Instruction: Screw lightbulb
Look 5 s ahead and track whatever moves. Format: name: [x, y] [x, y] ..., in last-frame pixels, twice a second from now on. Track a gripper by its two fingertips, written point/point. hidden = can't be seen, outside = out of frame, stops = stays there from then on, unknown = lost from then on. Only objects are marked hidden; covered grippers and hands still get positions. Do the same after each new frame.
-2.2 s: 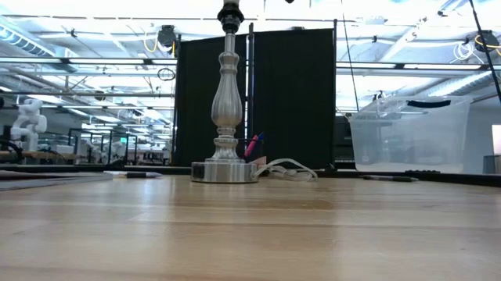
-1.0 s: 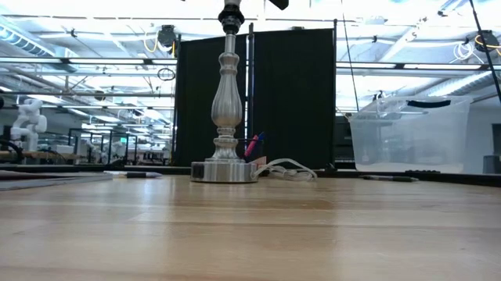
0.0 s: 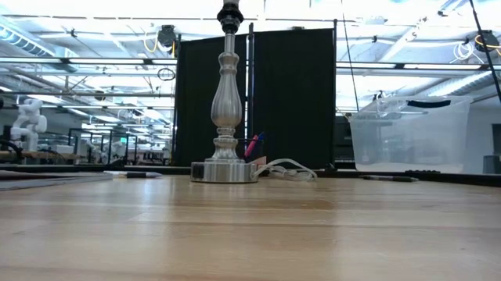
left gripper: outside outside outside [146, 2]/[132, 8] [182, 23]/[164, 30] [205, 43]/[188, 49] [218, 38]/[202, 47] [231, 42]/[219, 48] [237, 45]/[230, 48] stops

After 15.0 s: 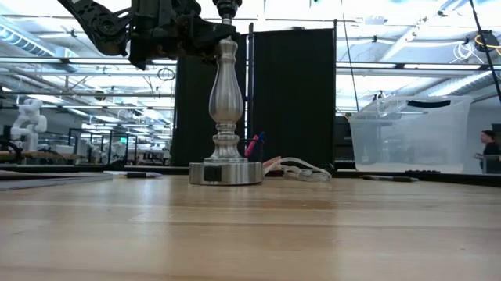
silver table lamp: [225, 96] [219, 94] [216, 93] [214, 92] [218, 92] [222, 91] [224, 91] stops
left gripper: [236, 30]/[235, 36] [231, 23]/[236, 31] [229, 20]/[235, 28] [228, 18]/[234, 27] [234, 21]/[238, 30] [239, 24]/[242, 33] [241, 24]/[243, 33] [242, 25]/[243, 34] [241, 27]/[243, 36] [236, 24]/[240, 32] [232, 20]/[238, 28]

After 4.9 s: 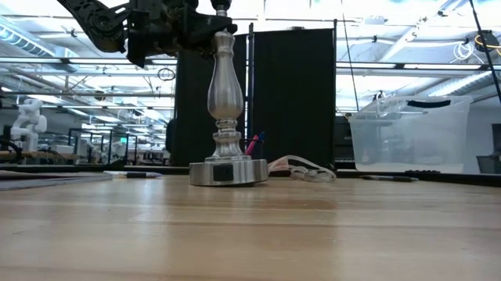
silver table lamp: [225, 94] [226, 94] [226, 94] [227, 94] [231, 95] stops
left gripper: [232, 20]/[237, 29] [232, 18]/[239, 26] [232, 18]/[238, 26] [236, 22]/[240, 30] [243, 30]/[243, 38] [246, 34]/[243, 40] [248, 36]/[244, 41] [248, 36]/[244, 41] [247, 34]/[244, 40] [244, 31]/[244, 38] [240, 24]/[243, 32]

